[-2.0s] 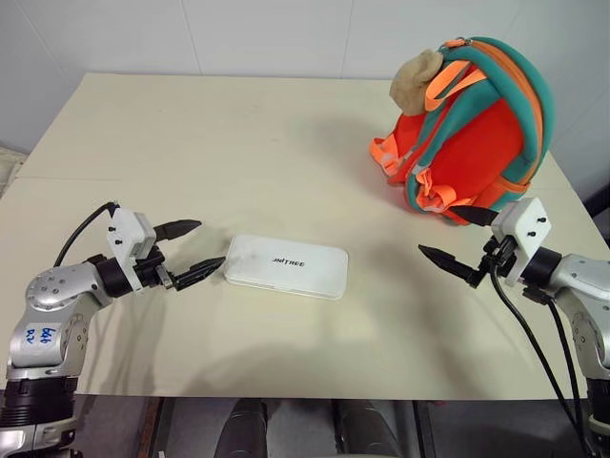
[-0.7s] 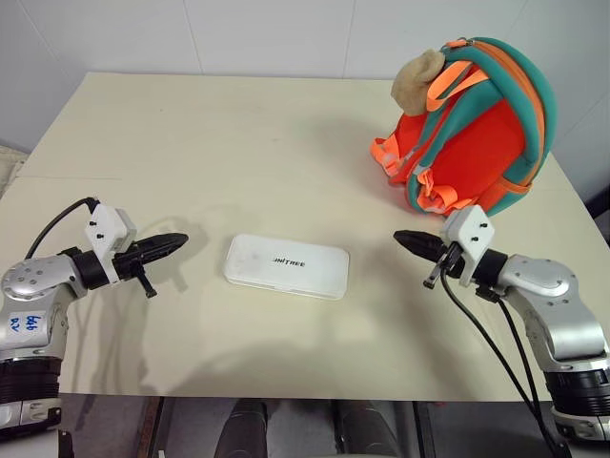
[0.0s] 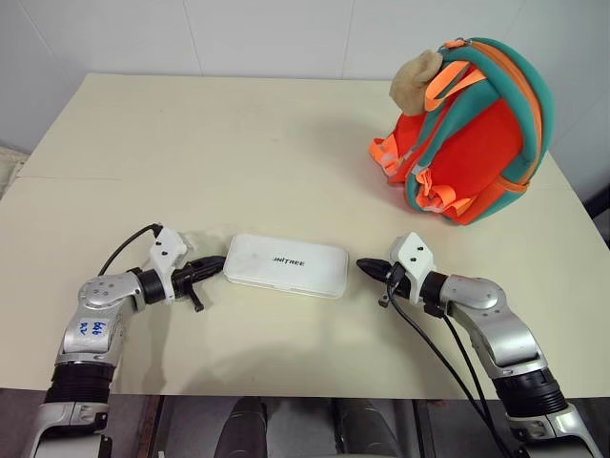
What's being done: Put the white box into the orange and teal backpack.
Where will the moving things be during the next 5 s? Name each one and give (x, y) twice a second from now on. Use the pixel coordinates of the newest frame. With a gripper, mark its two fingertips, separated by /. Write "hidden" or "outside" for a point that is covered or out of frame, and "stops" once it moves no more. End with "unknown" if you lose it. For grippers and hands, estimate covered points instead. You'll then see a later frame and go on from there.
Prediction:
white box: (286, 266) (300, 270) (301, 270) (301, 271) (303, 271) (307, 271) (310, 271) (315, 273) (322, 275) (329, 278) (332, 279)
left gripper: (227, 258)/(227, 260) (240, 271)/(240, 275) (228, 268)/(235, 280) (216, 265)/(229, 284) (223, 260)/(234, 280) (244, 261)/(245, 274) (265, 262)/(257, 268) (268, 264)/(259, 268) (266, 266)/(258, 270) (264, 268)/(256, 273) (270, 277)/(261, 283)
right gripper: (356, 260)/(356, 263) (359, 260)/(359, 263) (379, 251)/(372, 265) (399, 241)/(385, 267) (397, 241)/(379, 277) (384, 252)/(369, 287) (371, 262)/(358, 297) stops

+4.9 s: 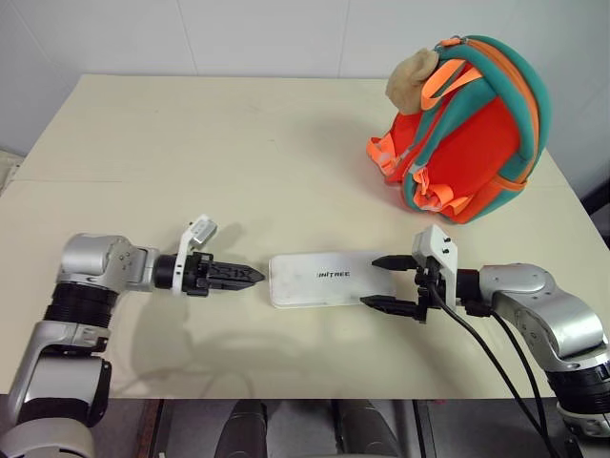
white box: (332, 279) (335, 279) (338, 275) (339, 276) (324, 267) (275, 239) (264, 235) (226, 218) (189, 201) (201, 178) (228, 155)
orange and teal backpack: (471, 133) (471, 133) (471, 133) (471, 133) (471, 133) (470, 131) (460, 129) (432, 145) (404, 160) (412, 194) (414, 204)
tan plush zipper charm: (416, 83) (416, 83) (416, 83) (416, 83) (416, 83) (414, 82) (403, 82) (376, 110) (350, 137) (364, 188) (369, 204)
left gripper: (265, 277)/(257, 281) (289, 281)/(277, 287) (304, 263)/(294, 280) (307, 279)/(298, 281) (294, 272)/(286, 275) (248, 252)/(242, 257) (239, 252)/(233, 257) (203, 239)/(198, 245) (167, 225)/(163, 233) (172, 213)/(168, 221) (192, 201)/(187, 207)
right gripper: (371, 262)/(359, 299) (377, 262)/(365, 298) (376, 266)/(363, 302) (376, 265)/(364, 301) (391, 241)/(372, 273) (438, 153)/(402, 170) (412, 142)/(380, 147) (395, 172)/(373, 172) (378, 202)/(366, 197) (400, 255)/(391, 257) (404, 269)/(397, 274)

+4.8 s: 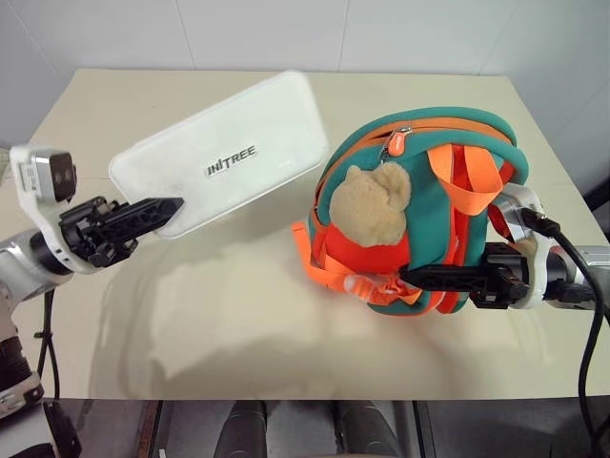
white box: (221, 156) (239, 154) (257, 153) (270, 165) (299, 177) (328, 189) hidden hidden hidden hidden hidden
tan plush zipper charm: (370, 205) (367, 203) (364, 201) (362, 198) (359, 203) (356, 207) (349, 204) (345, 203) (344, 198) stops
left gripper: (184, 200)/(179, 209) (204, 201)/(199, 203) (224, 201)/(219, 198) (238, 205)/(234, 197) (263, 206)/(262, 196) (289, 206)/(289, 195) (326, 208)/(328, 198) (337, 210)/(342, 194) (303, 203)/(311, 165) (294, 197)/(296, 180) (327, 195)/(328, 190)
right gripper: (406, 270)/(399, 275) (401, 268)/(393, 273) (395, 266)/(388, 272) (391, 265)/(383, 271) (386, 266)/(379, 272) (382, 267)/(374, 273) (375, 266)/(367, 272) (371, 265)/(363, 271) (370, 261)/(361, 266) (369, 259)/(360, 264) (368, 257)/(359, 261)

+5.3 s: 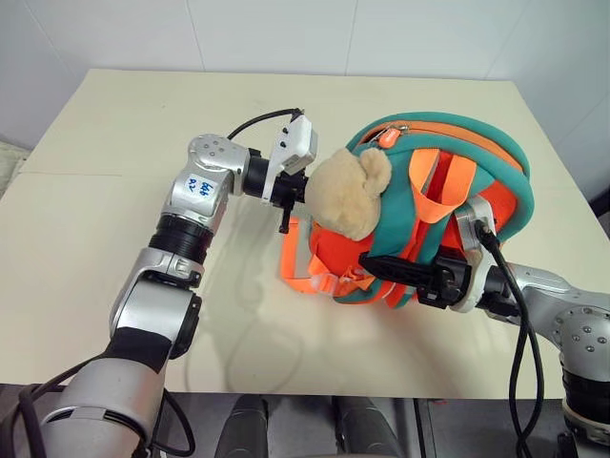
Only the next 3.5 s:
orange and teal backpack: (417, 206) (416, 207) (415, 207) (415, 207) (404, 206) (411, 205) stops
tan plush zipper charm: (347, 194) (344, 197) (345, 196) (350, 198) (278, 174) (286, 230) (280, 240) (285, 233)
left gripper: (347, 198)/(348, 194) (294, 181)/(293, 168) (310, 200)/(314, 142) (338, 221)/(340, 165) (268, 180)/(269, 154) (280, 231)/(281, 216) (269, 245)/(268, 209) (244, 253)/(237, 210)
right gripper: (367, 256)/(358, 260) (366, 257)/(357, 261) (366, 256)/(357, 260) (366, 256)/(357, 260) (365, 257)/(357, 262) (365, 255)/(357, 259) (418, 234)/(392, 264) (484, 238)/(459, 278)

